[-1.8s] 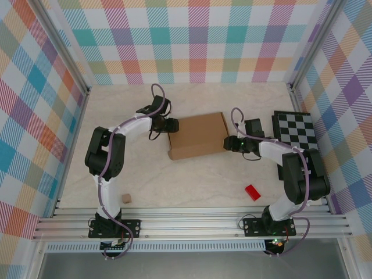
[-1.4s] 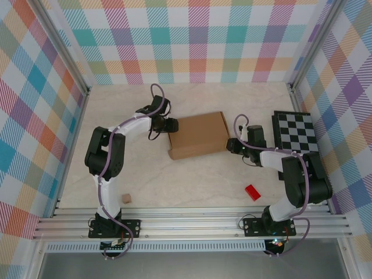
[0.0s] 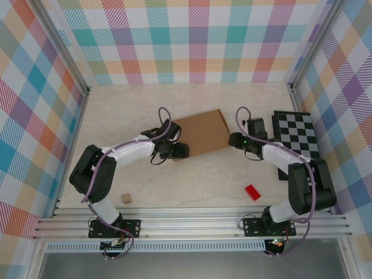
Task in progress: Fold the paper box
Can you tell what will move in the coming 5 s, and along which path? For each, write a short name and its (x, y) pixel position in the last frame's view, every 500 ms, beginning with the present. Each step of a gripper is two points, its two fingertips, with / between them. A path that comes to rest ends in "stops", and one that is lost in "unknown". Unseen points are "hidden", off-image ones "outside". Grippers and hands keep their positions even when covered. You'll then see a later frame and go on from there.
robot's left gripper: (173, 155)/(186, 155) (170, 156)/(184, 155) (176, 156)/(187, 154) (172, 153)/(183, 153) (174, 153)/(183, 153) (167, 149)/(181, 149) (172, 155)/(184, 153) (173, 152)/(181, 152) stops
robot's right gripper: (231, 139)/(238, 141) (226, 128)/(236, 129) (223, 142)/(231, 144) stops

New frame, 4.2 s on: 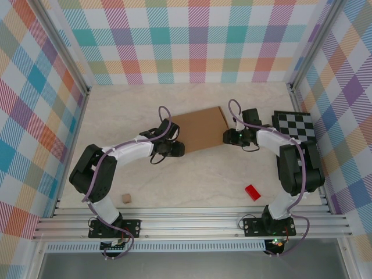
robot's left gripper: (175, 151)/(182, 152) (173, 150)/(180, 151) (174, 149)/(181, 150) (175, 147)/(182, 149) (175, 147)/(182, 149) (175, 148)/(180, 151) (169, 146)/(179, 149) (164, 146)/(175, 147) (169, 147)/(178, 148) (174, 146)/(181, 147) (175, 146)/(182, 147)
robot's right gripper: (224, 139)/(231, 141) (224, 140)/(231, 141) (224, 140)/(231, 141) (224, 140)/(231, 141) (225, 140)/(232, 141) (226, 143)/(233, 143) (229, 148)/(236, 149) (226, 141)/(234, 142) stops

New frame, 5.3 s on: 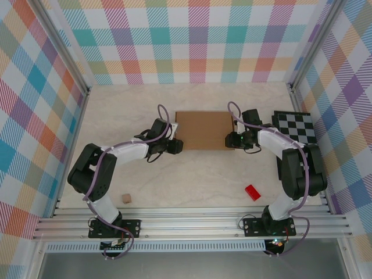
robot's left gripper: (175, 145)/(181, 146) (175, 143)/(181, 145) (175, 144)/(181, 146) (175, 145)/(180, 147) (169, 152)/(176, 155) (169, 145)/(178, 145) (175, 147)/(183, 146) (177, 144)/(184, 144) stops
robot's right gripper: (227, 144)/(235, 144) (227, 143)/(235, 144) (227, 140)/(234, 141) (227, 140)/(234, 141) (230, 153)/(238, 154) (231, 144)/(239, 145) (229, 142)/(235, 143) (230, 141)/(236, 142) (230, 139)/(237, 139) (231, 142)/(239, 142) (229, 141)/(236, 142)

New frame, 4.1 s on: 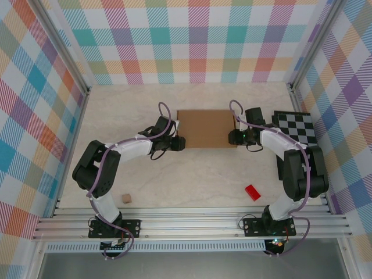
robot's left gripper: (177, 143)/(183, 144) (176, 143)/(182, 144) (176, 143)/(182, 144) (177, 144)/(183, 145) (177, 143)/(183, 145) (177, 142)/(183, 144) (176, 142)/(183, 146) (179, 145)/(185, 149) (175, 142)/(185, 148) (178, 136)/(188, 143) (178, 144)/(190, 152)
robot's right gripper: (230, 139)/(237, 140) (231, 142)/(239, 143) (230, 141)/(237, 142) (230, 140)/(237, 141) (232, 128)/(241, 128) (231, 126)/(239, 126) (230, 127)/(238, 126) (229, 127)/(236, 126) stops

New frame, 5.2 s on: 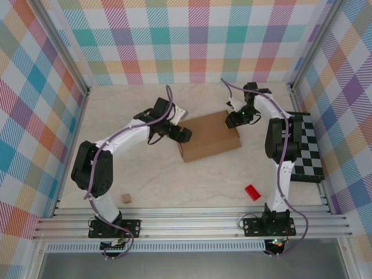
brown cardboard box: (208, 136) (207, 136) (207, 137) (207, 137) (207, 137) (206, 136) (204, 135) (203, 134) (202, 134) (200, 133) (198, 133)
robot's left gripper: (175, 129)/(188, 136) (177, 123)/(191, 129) (175, 125)/(189, 132) (175, 125)/(189, 132) (175, 125)/(189, 132) (176, 125)/(190, 133) (175, 125)/(189, 133) (172, 127)/(188, 132) (169, 133)/(186, 135) (169, 133)/(186, 135) (166, 134)/(183, 135)
robot's right gripper: (227, 127)/(233, 125) (227, 127)/(233, 125) (226, 127)/(233, 125) (234, 121)/(243, 120) (236, 137)/(244, 144) (227, 135)/(233, 143) (222, 134)/(228, 141) (203, 143)/(210, 150) (192, 156)/(199, 163) (189, 156)/(195, 163) (184, 154)/(190, 160)

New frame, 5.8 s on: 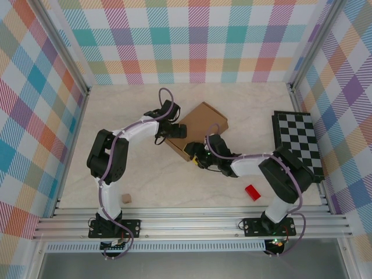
robot's left gripper: (165, 135)/(182, 135) (166, 136)/(183, 136) (163, 130)/(182, 130) (178, 115)/(193, 115) (185, 111)/(200, 110) (192, 116)/(207, 116) (194, 116)/(208, 116) (192, 116)/(206, 116) (191, 116)/(205, 116) (173, 111)/(189, 109) (141, 128)/(160, 124)
robot's right gripper: (184, 150)/(191, 157) (221, 118)/(230, 126) (224, 121)/(232, 127) (220, 121)/(228, 128) (219, 120)/(226, 126) (218, 120)/(225, 125) (214, 117)/(221, 123) (214, 120)/(221, 125) (227, 125)/(230, 128) (219, 143)/(223, 145) (199, 157)/(205, 159)

